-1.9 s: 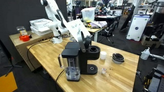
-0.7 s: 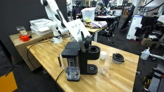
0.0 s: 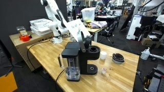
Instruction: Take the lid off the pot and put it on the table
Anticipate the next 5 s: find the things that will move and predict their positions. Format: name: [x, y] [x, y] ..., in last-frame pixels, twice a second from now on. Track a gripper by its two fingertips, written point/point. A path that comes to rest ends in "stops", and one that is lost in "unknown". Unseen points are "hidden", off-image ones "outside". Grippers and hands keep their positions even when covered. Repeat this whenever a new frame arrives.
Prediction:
gripper: [144, 37]/[136, 40] [138, 35]/[131, 38] [130, 39]/[123, 42] [128, 39]/[122, 42] [129, 39]/[122, 41] [126, 40]/[119, 42] [124, 42]/[117, 43] [124, 42]/[117, 43] [123, 42]/[116, 43] [122, 45]/[115, 46] [121, 48]/[115, 49]

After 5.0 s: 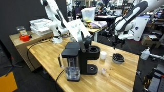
gripper: [121, 48]/[115, 49] [121, 48]/[115, 49] [121, 50]/[115, 51] [122, 53]/[116, 55] [121, 55]/[116, 57] [121, 55]/[116, 56] [120, 55]/[117, 56] [120, 55]/[118, 55] [119, 54]/[117, 55] [119, 55]/[117, 56] [118, 58]/[116, 59]

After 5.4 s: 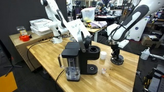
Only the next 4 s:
black pot lid: [117, 61] [117, 65] [118, 70] stops
gripper: [118, 58]/[116, 60] [117, 61]/[116, 63] [119, 67]/[118, 68] [118, 66]/[117, 68] [119, 66]/[117, 68] [119, 63]/[116, 67] [122, 59]/[118, 63] [128, 56]/[122, 60] [135, 56]/[128, 59]

